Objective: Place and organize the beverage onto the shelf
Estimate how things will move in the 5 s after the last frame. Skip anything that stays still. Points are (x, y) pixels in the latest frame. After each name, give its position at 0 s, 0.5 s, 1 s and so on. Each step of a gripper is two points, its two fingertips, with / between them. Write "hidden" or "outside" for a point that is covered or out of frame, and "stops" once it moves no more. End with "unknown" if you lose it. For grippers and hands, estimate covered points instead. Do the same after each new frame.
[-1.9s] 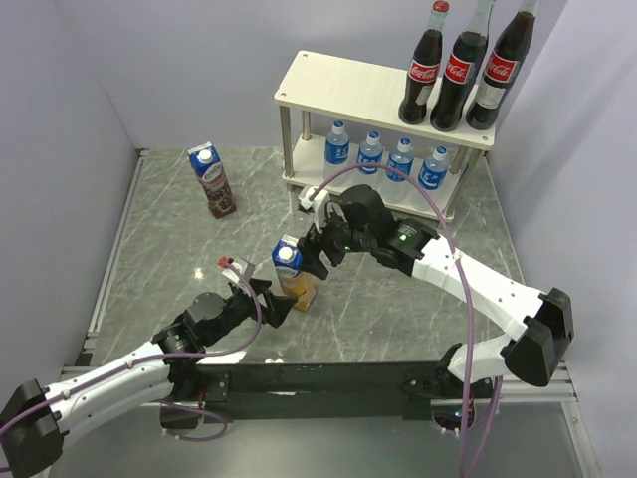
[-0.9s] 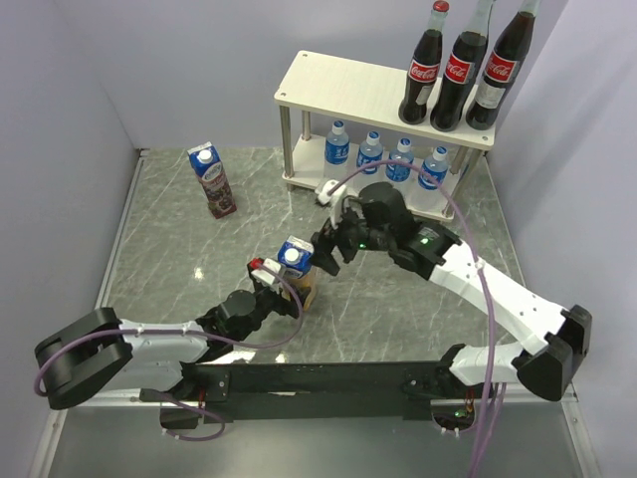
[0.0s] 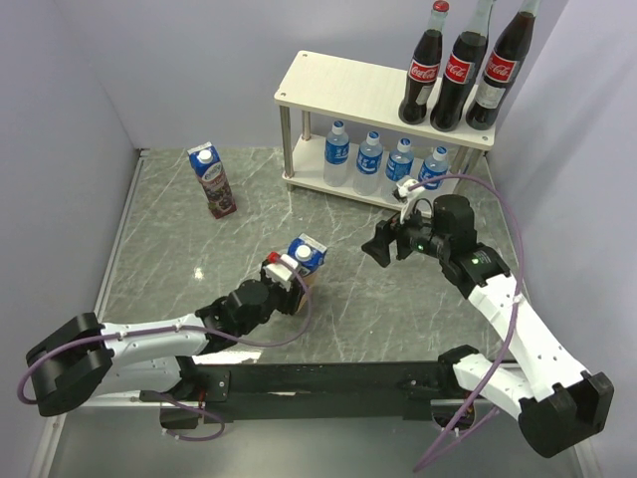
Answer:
pineapple juice carton: (304, 271) (317, 231) (325, 166) (334, 117) (345, 88) (350, 67) (351, 53) (350, 49) (345, 51) stops
robot's left gripper: (290, 273)/(306, 285) (300, 238)/(317, 250) (310, 185)/(329, 195) (321, 116)/(342, 124) (340, 89)/(362, 96) (342, 80)/(364, 86) (342, 61)/(365, 67) (345, 65)/(366, 69) (338, 64)/(359, 66) stops
robot's right gripper: (362, 246)/(384, 228) (369, 241)/(392, 224) (372, 239)/(395, 223) (373, 238)/(395, 223) (372, 239)/(394, 223) stops

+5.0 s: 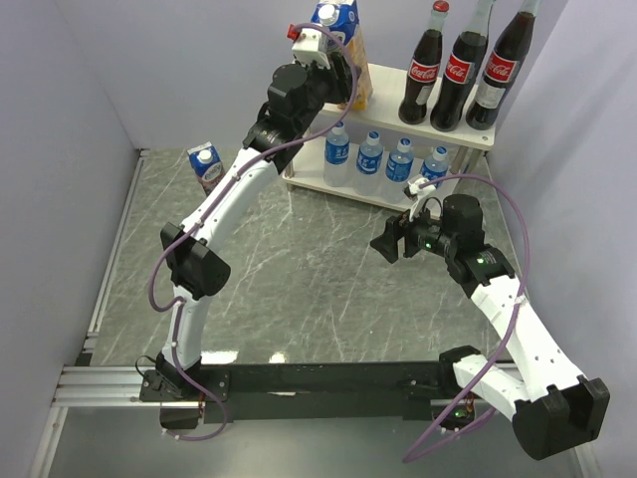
pineapple juice carton: (344, 53) (346, 54) (348, 54) (349, 55) (350, 56) (351, 57) (352, 57) (354, 58) (355, 57) stops
robot's left gripper: (339, 66)/(360, 68) (341, 66)/(361, 69) (342, 67)/(362, 71) (343, 67)/(364, 72) (343, 67)/(365, 73) (343, 67)/(367, 73) (344, 67)/(370, 73) (344, 65)/(371, 72) (345, 61)/(374, 68) stops

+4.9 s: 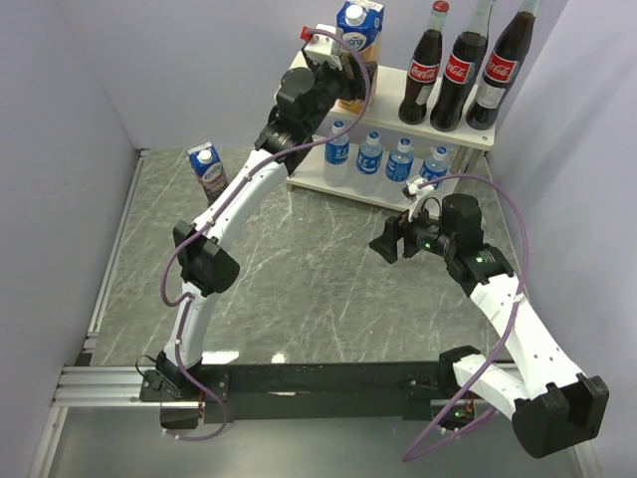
red grape juice carton: (213, 180) (213, 180) (213, 180) (213, 180) (213, 180) (213, 180) (213, 180) (213, 180) (213, 180) (220, 183) (282, 222)
robot's left gripper: (347, 58)/(376, 65) (348, 56)/(378, 63) (346, 46)/(380, 53) (346, 45)/(383, 54) (343, 40)/(381, 50) (281, 90)/(322, 104) (177, 195)/(216, 188) (187, 199)/(216, 187) (202, 175)/(233, 165) (200, 172)/(217, 166) (250, 200)/(268, 205)
robot's right gripper: (370, 243)/(390, 229) (370, 243)/(390, 229) (370, 243)/(390, 229) (370, 243)/(390, 229) (371, 243)/(391, 229) (371, 267)/(383, 242) (368, 273)/(371, 264) stops

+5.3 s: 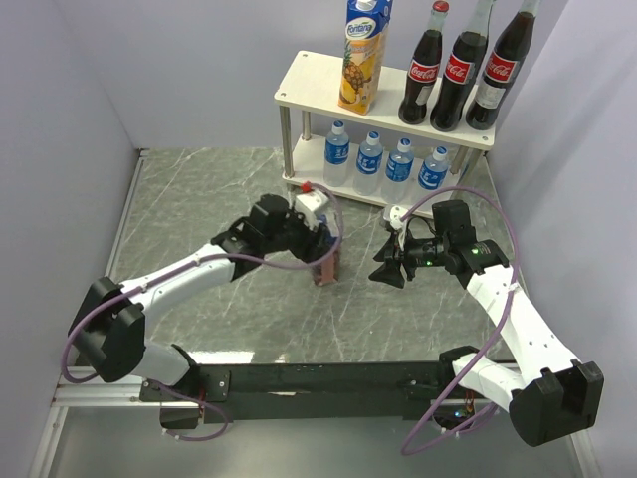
red grape juice carton: (324, 249) (333, 253) (333, 254) (333, 254) (332, 253) (333, 252) (338, 253) (340, 252) stops
robot's left gripper: (317, 236)/(330, 249) (320, 237)/(343, 262) (286, 257)/(308, 286) (291, 258)/(311, 289) (289, 256)/(310, 286) (297, 250)/(314, 280) (318, 249)/(329, 281) (330, 249)/(338, 282) (337, 249)/(343, 282) (339, 252)/(344, 275) (339, 251)/(343, 275)
robot's right gripper: (369, 277)/(374, 259) (370, 285)/(372, 259) (359, 242)/(353, 209) (342, 253)/(331, 222) (339, 252)/(332, 225) (338, 249)/(333, 229) (345, 249)/(339, 228) (348, 250)/(342, 228) (348, 248)/(341, 225) (348, 247)/(342, 224) (345, 243)/(342, 219)

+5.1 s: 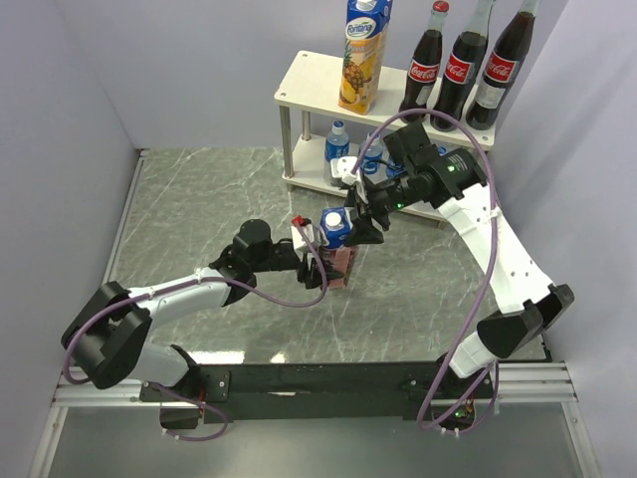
red grape juice carton: (338, 248) (328, 226) (317, 205) (309, 161) (307, 98) (307, 68) (305, 49) (300, 51) (295, 45) (304, 47) (310, 49)
robot's left gripper: (338, 251)/(343, 274) (325, 262)/(332, 282) (305, 245)/(317, 262) (303, 170)/(320, 186) (296, 112)/(316, 126) (299, 84)/(321, 97) (301, 58)/(324, 71) (295, 63)/(317, 72) (292, 58)/(314, 65) (301, 58)/(323, 68) (304, 59)/(328, 70)
robot's right gripper: (343, 242)/(341, 218) (346, 207)/(350, 172) (378, 226)/(388, 194) (374, 274)/(382, 247) (373, 278)/(381, 251) stops

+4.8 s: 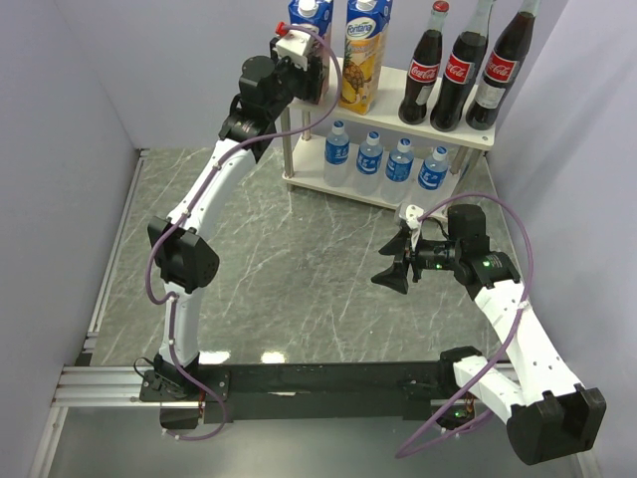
robot's left gripper: (304, 58)/(327, 69) (303, 57)/(330, 70) (301, 51)/(332, 65) (299, 43)/(332, 56) (299, 37)/(332, 50) (298, 34)/(332, 47) (296, 33)/(333, 47) (278, 18)/(319, 34) (225, 136)/(262, 148) (200, 232)/(236, 234) (192, 231)/(229, 234)
robot's right gripper: (371, 278)/(379, 252) (371, 278)/(379, 252) (371, 278)/(379, 252) (371, 278)/(379, 252) (371, 278)/(379, 252) (371, 278)/(379, 252) (372, 278)/(379, 252) (373, 276)/(382, 250) (409, 228)/(437, 213) (479, 203)/(517, 216) (495, 225)/(534, 243)

